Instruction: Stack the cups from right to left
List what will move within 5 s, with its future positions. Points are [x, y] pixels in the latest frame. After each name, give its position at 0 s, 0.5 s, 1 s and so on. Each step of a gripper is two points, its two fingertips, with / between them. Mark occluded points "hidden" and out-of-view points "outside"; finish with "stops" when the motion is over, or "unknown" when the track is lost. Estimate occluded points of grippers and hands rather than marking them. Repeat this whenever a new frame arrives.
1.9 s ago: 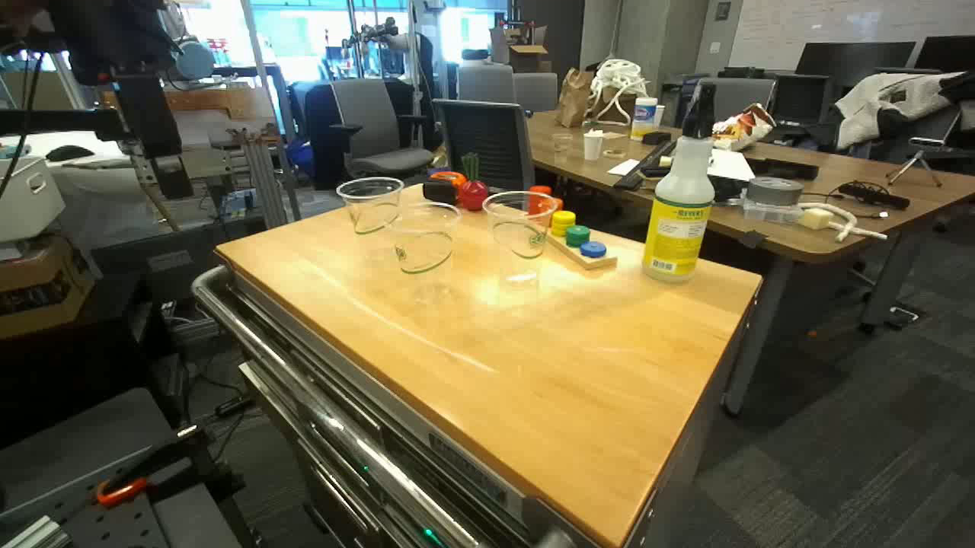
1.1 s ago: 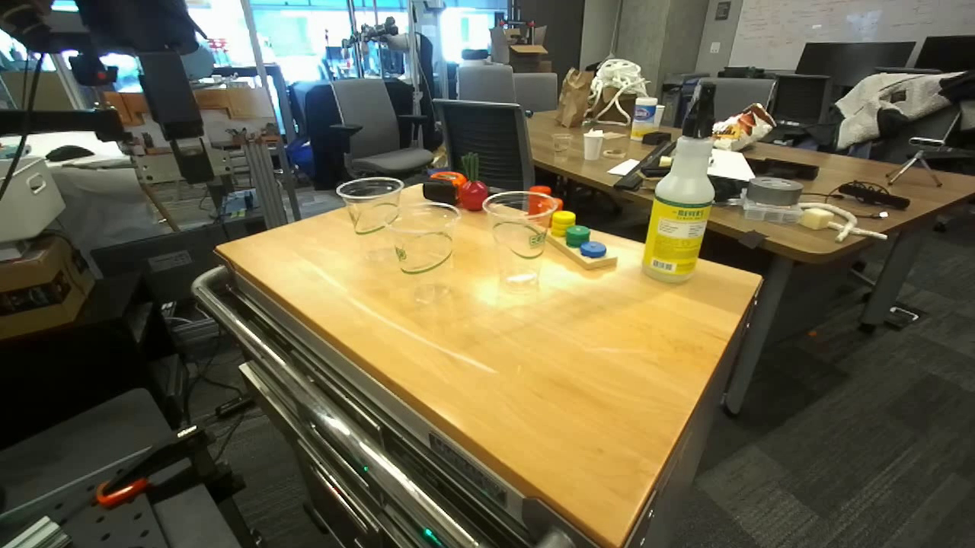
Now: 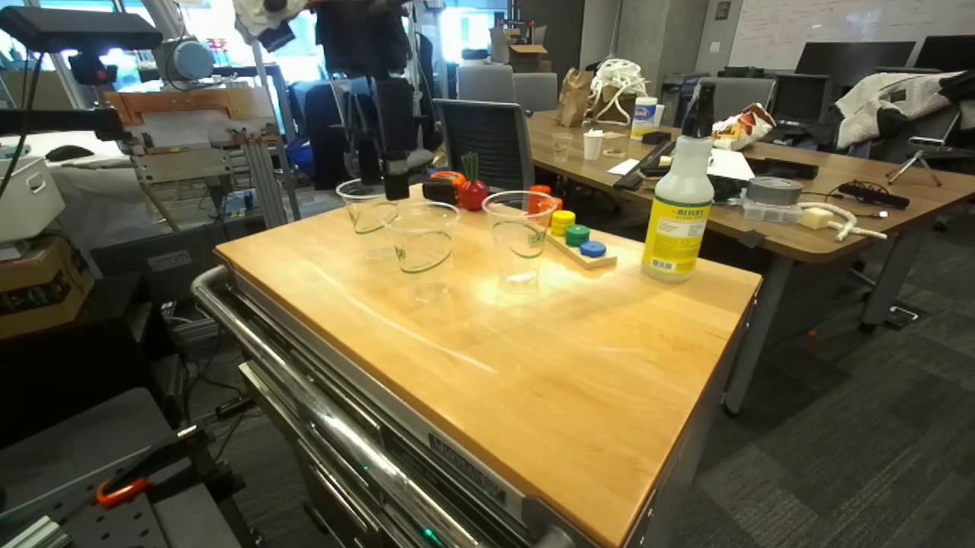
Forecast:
clear plastic cup: [425, 251] [425, 251] [425, 251] [418, 248] [424, 200] [430, 149] [437, 97] [512, 119] [532, 144] [526, 157] [504, 193]
gripper: [399, 199]/[374, 187] [436, 227]/[406, 214] [442, 252]/[425, 238] [426, 244]/[424, 242] [411, 233]/[410, 231] [387, 163]/[386, 161] [439, 78]/[438, 76] [522, 105]/[521, 104] [536, 132]/[535, 130] [527, 140]/[526, 139] [506, 178]/[505, 177]

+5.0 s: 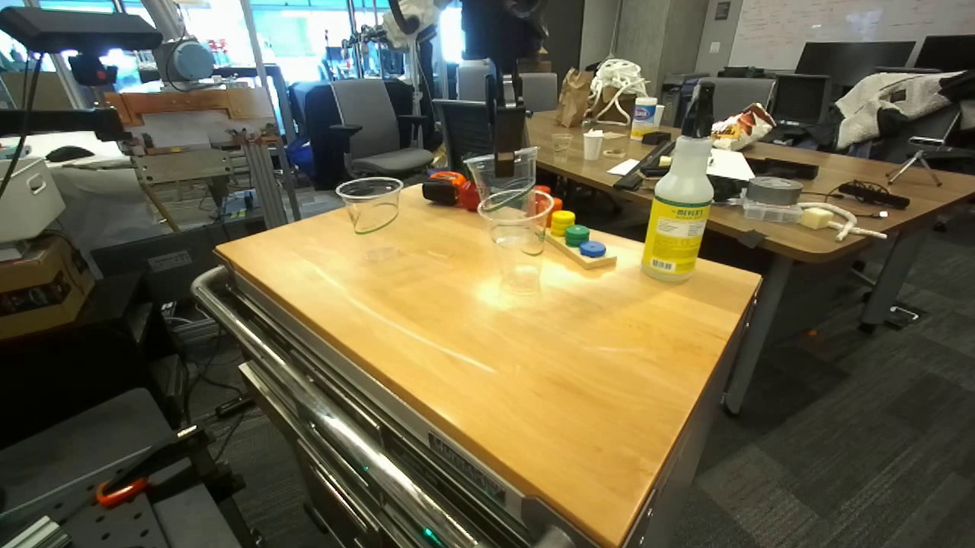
clear plastic cup: [504, 193] [506, 233] [522, 239] [519, 241] [518, 242] [517, 242] [518, 237] [491, 203] [425, 105] [355, 80] [348, 126]
clear plastic cup: [516, 236] [509, 243] [522, 245] [519, 247] [518, 248] [517, 248] [518, 243] [491, 210] [427, 115] [357, 89] [350, 132]
gripper: [506, 178]/[505, 177] [501, 201]/[498, 191] [514, 198]/[503, 176] [522, 220]/[505, 198] [530, 236]/[514, 212] [524, 257]/[517, 241] [527, 242]/[527, 240] [494, 214]/[495, 212] [417, 76]/[418, 75] [349, 66]/[349, 65] [349, 117]/[349, 116]

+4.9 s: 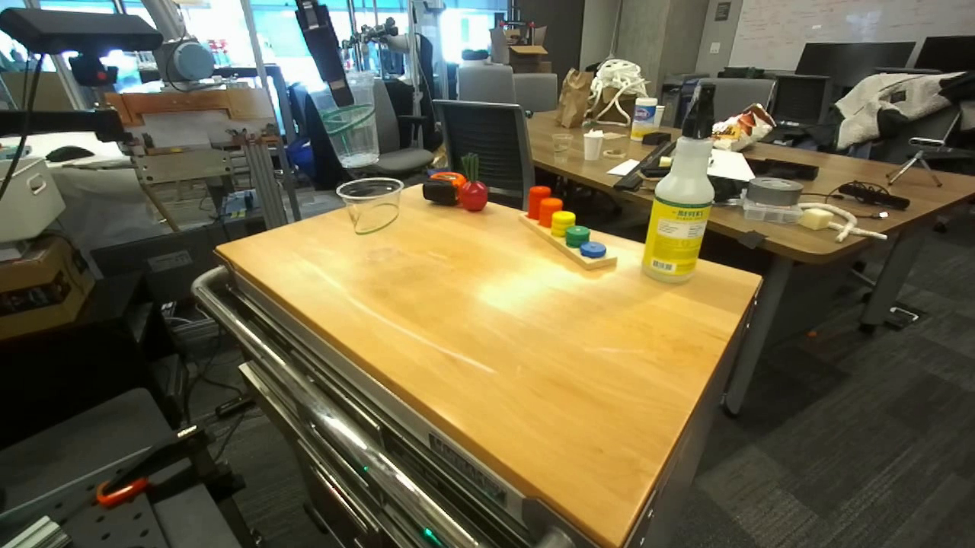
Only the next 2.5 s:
clear plastic cup: [347, 119] [351, 147] [355, 175] [373, 201] [374, 213] [370, 215]
clear plastic cup: [349, 125] [352, 153] [356, 181] [374, 206] [375, 216] [372, 218]
gripper: [348, 105]/[348, 104] [353, 139]/[352, 138] [356, 156]/[354, 153] [363, 156]/[354, 143] [353, 120]/[341, 112] [332, 58]/[317, 59]

